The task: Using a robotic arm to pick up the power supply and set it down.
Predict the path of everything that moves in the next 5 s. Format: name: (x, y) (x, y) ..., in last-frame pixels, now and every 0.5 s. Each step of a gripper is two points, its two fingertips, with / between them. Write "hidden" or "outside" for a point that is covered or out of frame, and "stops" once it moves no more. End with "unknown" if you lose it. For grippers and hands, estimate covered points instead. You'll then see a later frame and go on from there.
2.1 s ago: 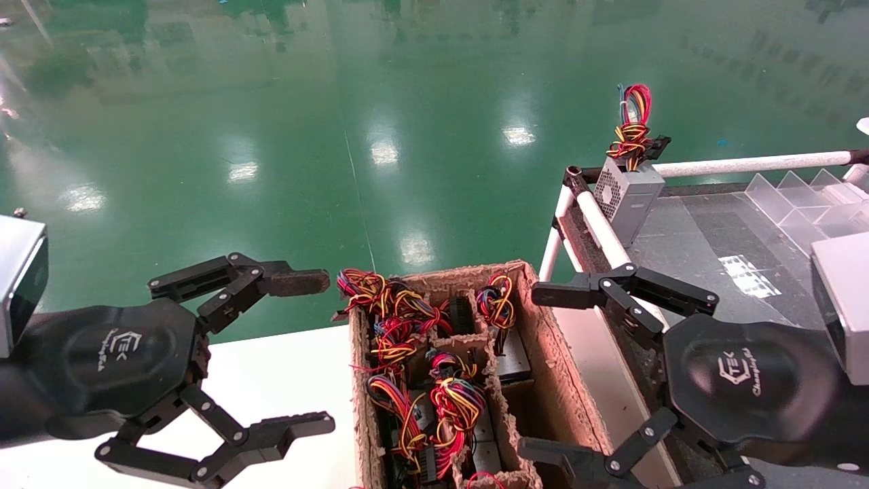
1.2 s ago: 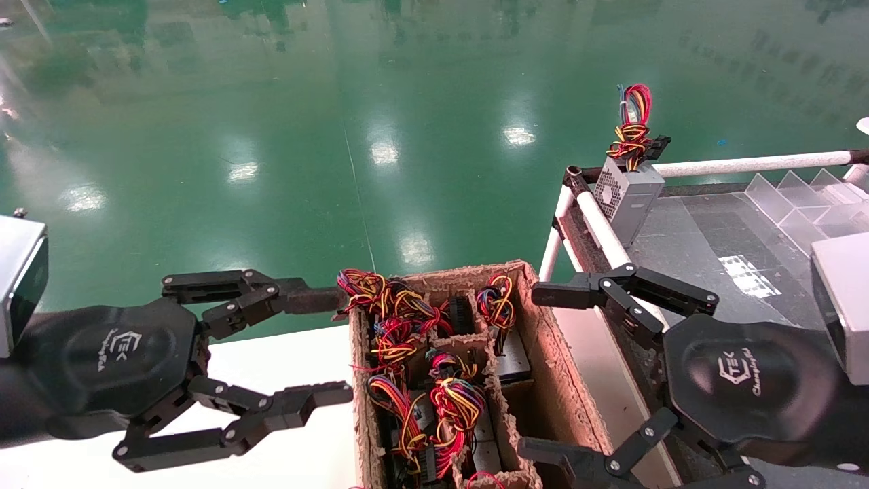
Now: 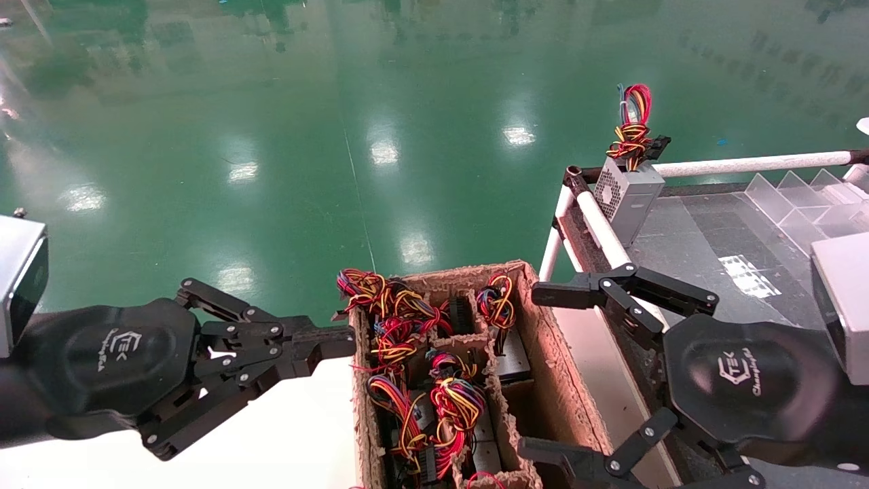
grey power supply with coloured cables: (506, 345) (506, 345) (506, 345) (506, 345) (506, 345) (506, 345) (506, 343) (509, 316) (530, 245) (580, 109) (664, 111)
robot's left gripper: (294, 359)/(294, 352) (293, 366)/(293, 345) (287, 391)/(287, 325) (274, 417)/(275, 308) (267, 427)/(269, 302) stops
robot's right gripper: (499, 386)/(513, 278) (501, 381)/(515, 276) (487, 320)/(511, 248) (466, 300)/(492, 249) (467, 303)/(488, 260) (467, 297)/(480, 270) (469, 282)/(474, 272) (479, 243)/(483, 236) (520, 134)/(525, 126) outside outside

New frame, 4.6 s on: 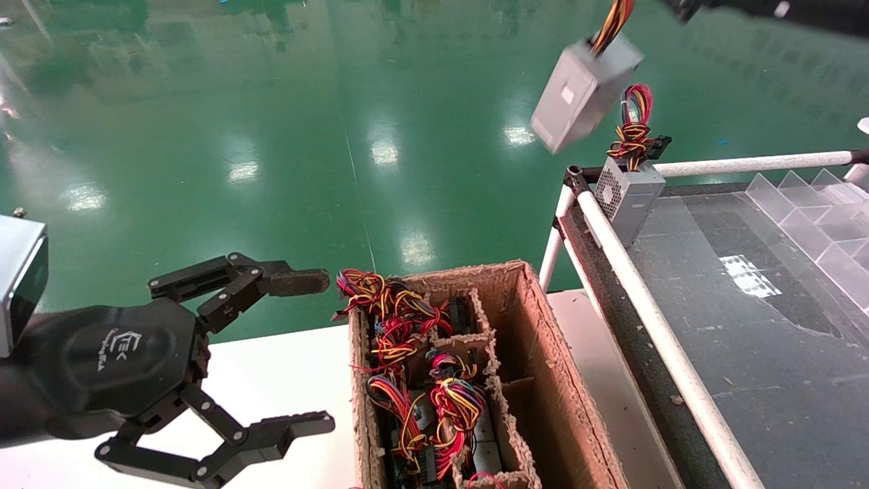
grey power supply with coloured cables: (591, 79) (683, 119) (775, 159) (726, 197) (687, 202) (691, 193) (694, 190) (694, 188) (687, 196) (675, 209) (668, 193)
robot's right gripper: outside outside outside (765, 80)/(773, 73) (704, 92)/(711, 85) (704, 78)/(711, 71) (707, 69)/(714, 62) (714, 78)/(721, 72) (696, 98)/(702, 91) (673, 105)/(678, 98) (680, 81)/(686, 74)

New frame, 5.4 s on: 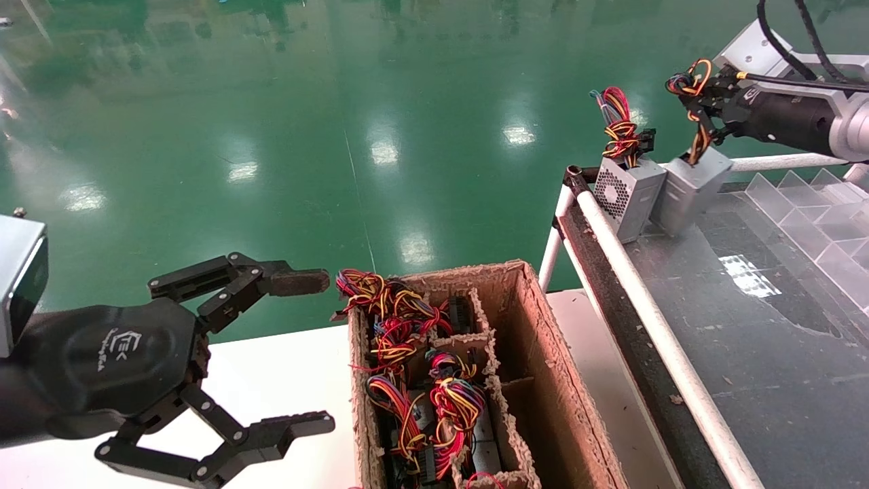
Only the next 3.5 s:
grey power supply with coloured cables: (690, 175) (676, 182) (673, 168) (672, 178) stops
robot's right gripper: (682, 76)/(688, 70) (675, 74)/(681, 68) (672, 72)/(678, 66) (674, 77)/(683, 69) (677, 50)/(703, 33) (668, 15)/outside (629, 43)/(683, 8) (583, 102)/(629, 56)

